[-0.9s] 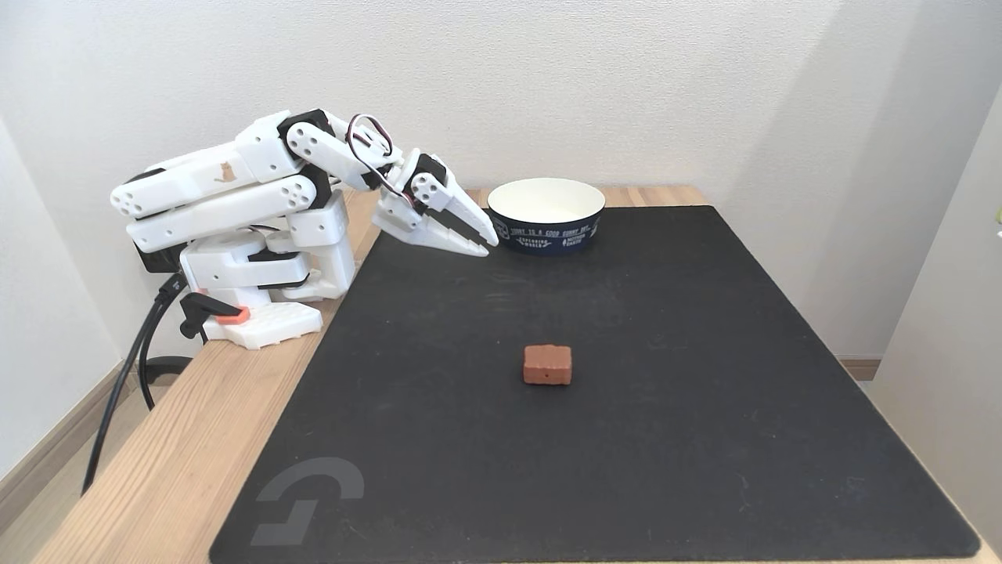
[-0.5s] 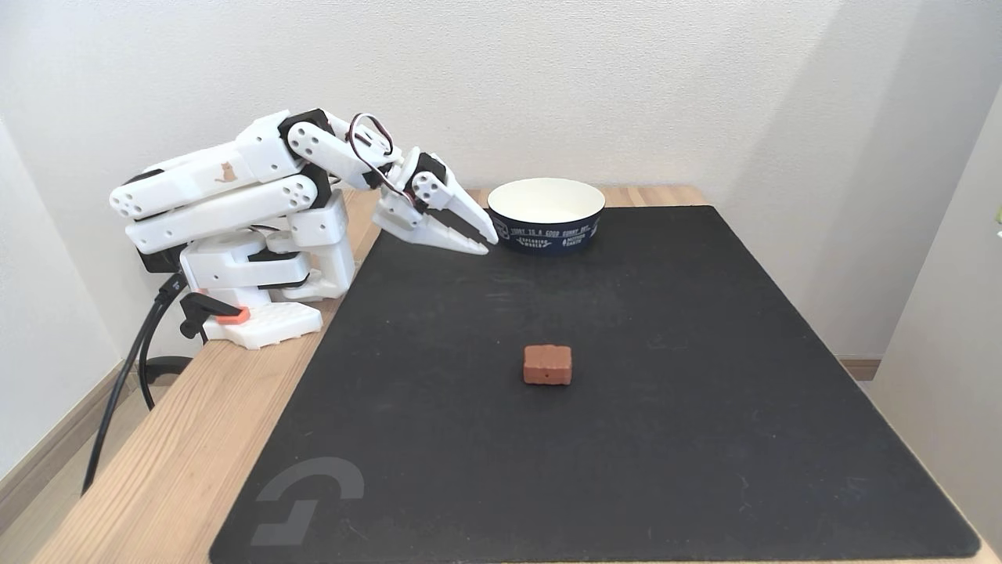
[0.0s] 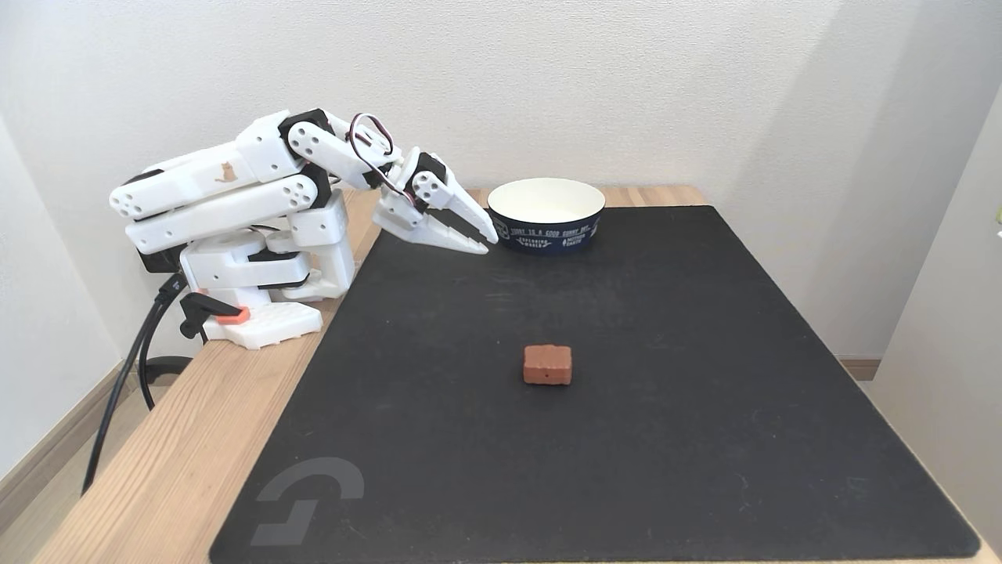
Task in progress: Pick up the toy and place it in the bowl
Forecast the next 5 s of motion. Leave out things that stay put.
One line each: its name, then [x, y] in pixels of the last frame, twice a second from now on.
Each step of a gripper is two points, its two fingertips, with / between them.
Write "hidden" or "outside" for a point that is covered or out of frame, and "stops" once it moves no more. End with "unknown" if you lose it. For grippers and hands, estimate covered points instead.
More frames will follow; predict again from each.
small brown toy block: [548, 365] [548, 365] [548, 365] [548, 365] [548, 365] [548, 365] [548, 365] [551, 337] [557, 292] [563, 246] [564, 227]
white robot gripper: [487, 252]/[498, 241] [487, 252]/[498, 241] [488, 294]/[537, 274] [489, 337]/[576, 306] [495, 365]/[596, 334] [506, 373]/[589, 355] [517, 381]/[581, 376] [527, 352]/[583, 348] [536, 299]/[593, 289] [546, 245]/[602, 229] [537, 239]/[574, 223]

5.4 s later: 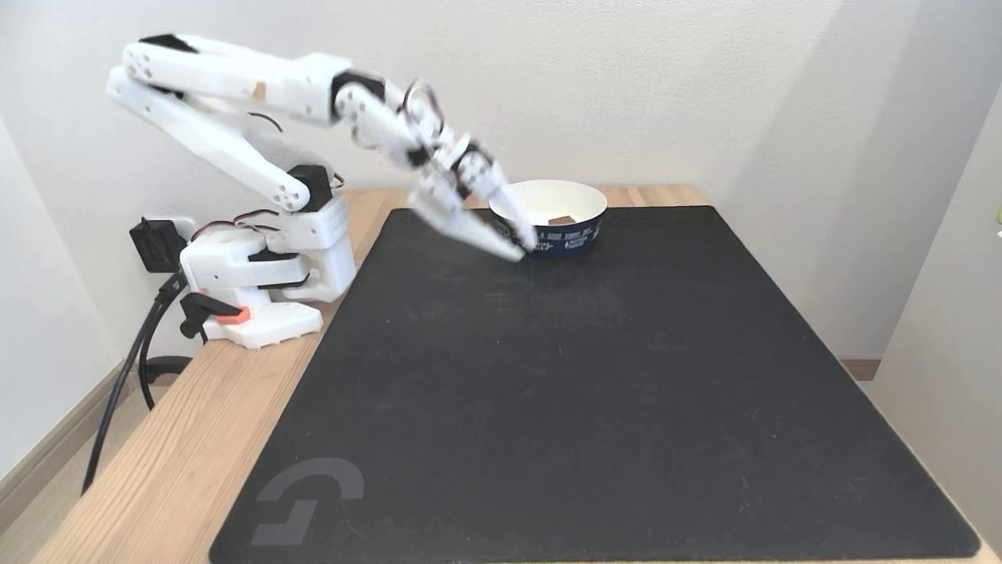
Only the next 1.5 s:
white robot gripper: [520, 258]/[532, 248] [506, 257]/[518, 245] [492, 255]/[503, 243] [484, 254]/[495, 241]

